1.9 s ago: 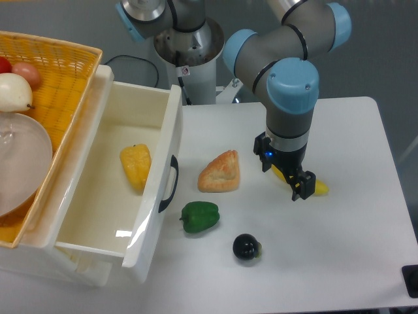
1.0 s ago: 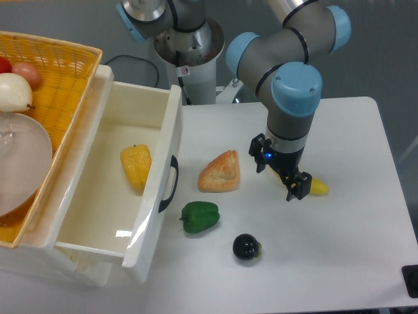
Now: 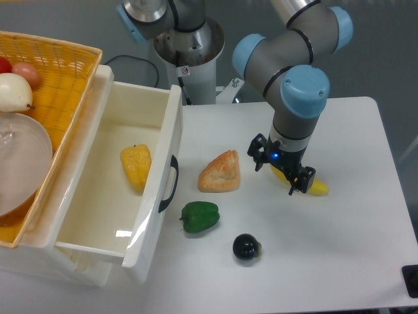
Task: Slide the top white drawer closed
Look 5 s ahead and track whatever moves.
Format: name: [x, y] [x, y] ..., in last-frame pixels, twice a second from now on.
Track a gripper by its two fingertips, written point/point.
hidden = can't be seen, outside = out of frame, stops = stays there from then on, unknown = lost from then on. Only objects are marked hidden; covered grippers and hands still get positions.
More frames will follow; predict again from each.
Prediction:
gripper: [288, 192]/[257, 170] [282, 195]/[247, 178] [268, 207]/[232, 198] [255, 204]/[219, 196] [239, 201]/[204, 193] [233, 196]/[197, 188] [225, 197]/[189, 188] [218, 198]/[182, 188] [216, 197]/[181, 187] [211, 198]/[175, 187] [209, 198]/[173, 187]

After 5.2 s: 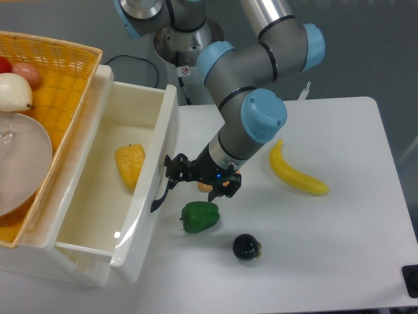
white drawer with black handle: [114, 177] [107, 175] [100, 174] [97, 173] [95, 173] [94, 172] [90, 172] [86, 170] [83, 170] [80, 169] [78, 169]
yellow bell pepper: [131, 166] [121, 164] [112, 162] [108, 161] [106, 161] [105, 161] [100, 160] [94, 159] hidden hidden hidden
gripper: [207, 198]/[172, 187] [197, 196]/[161, 183] [187, 194]/[151, 181] [184, 194]/[148, 180] [181, 193]/[145, 179] [181, 193]/[145, 180] [177, 194]/[140, 180] [167, 194]/[131, 179] [163, 194]/[127, 179] [159, 194]/[123, 179] [157, 194]/[120, 179]

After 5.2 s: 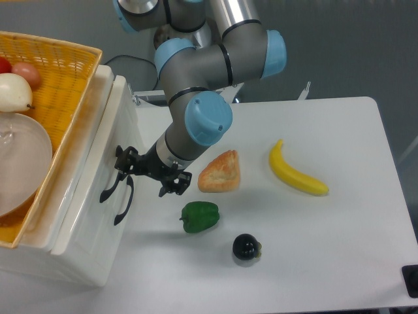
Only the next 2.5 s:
gripper: [157, 194]/[120, 179] [155, 194]/[118, 179] [168, 197]/[131, 183] [208, 203]/[170, 188] [276, 184]/[238, 167] [327, 167]/[292, 146]

